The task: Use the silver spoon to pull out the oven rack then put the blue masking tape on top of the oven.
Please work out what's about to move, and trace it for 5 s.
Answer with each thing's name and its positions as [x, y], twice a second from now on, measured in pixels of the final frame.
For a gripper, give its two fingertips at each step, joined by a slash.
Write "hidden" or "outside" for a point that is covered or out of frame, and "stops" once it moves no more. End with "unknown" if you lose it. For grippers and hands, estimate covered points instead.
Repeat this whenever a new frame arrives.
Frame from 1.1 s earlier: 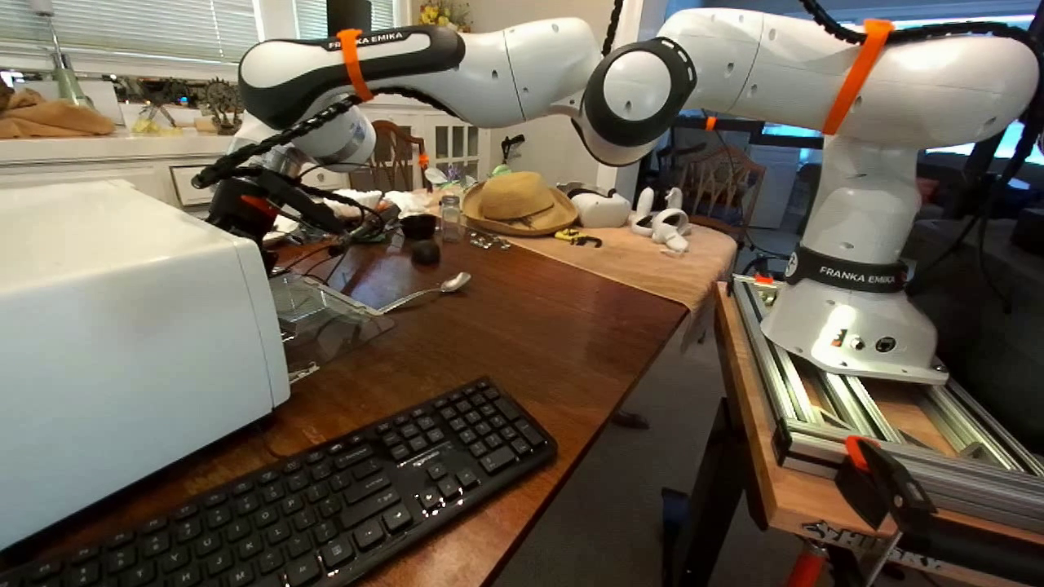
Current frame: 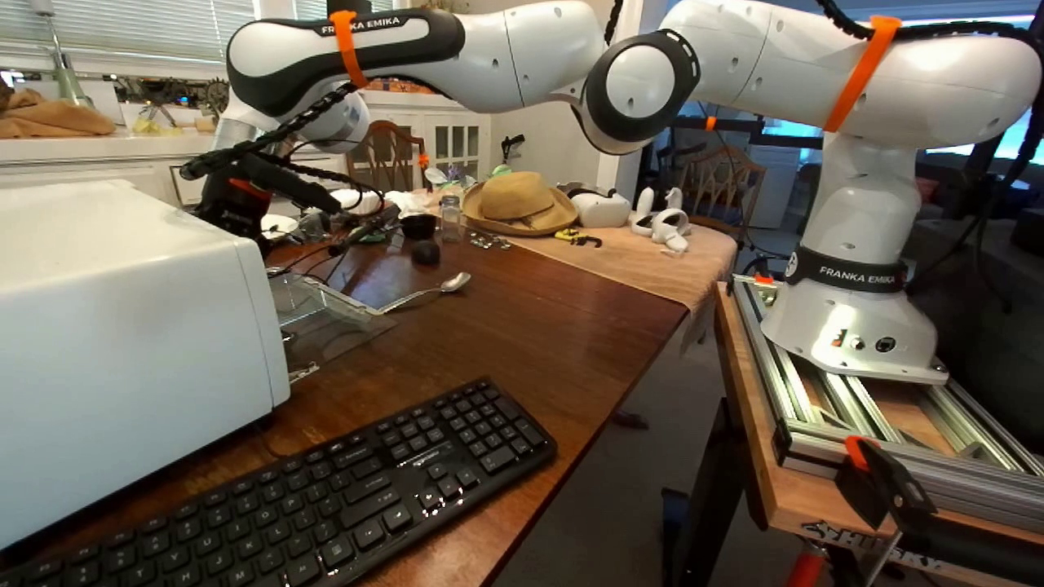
gripper: [219, 300]/[196, 298] [224, 297]/[205, 296] [224, 274]/[206, 274] [195, 228]/[195, 228] [217, 237]/[209, 236] [249, 269]/[201, 272] [246, 288]/[208, 292] [234, 291]/[218, 292] [233, 285]/[216, 287] [225, 268]/[208, 269] [241, 257]/[224, 257]

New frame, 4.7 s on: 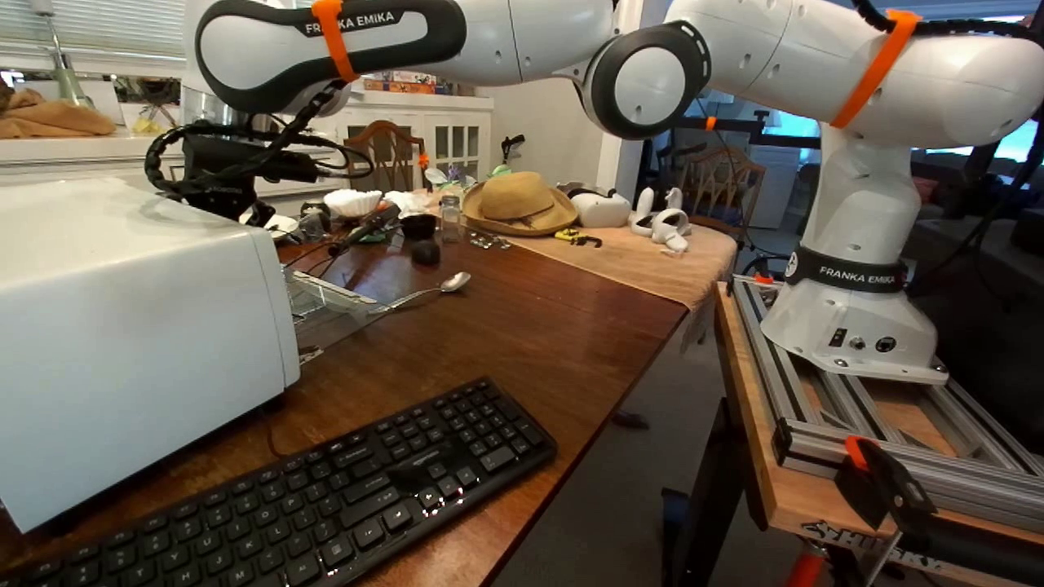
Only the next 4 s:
blue masking tape roll: hidden hidden [212, 170] [109, 69] [39, 52] [94, 115] [117, 165] [108, 190] [108, 196]
gripper: [225, 265]/[208, 266] [266, 237]/[250, 237] [257, 178]/[242, 175] [166, 99]/[147, 90] [106, 82]/[81, 72] [171, 134]/[148, 131] [192, 172]/[170, 173] [179, 194]/[157, 195] [191, 174]/[120, 175]

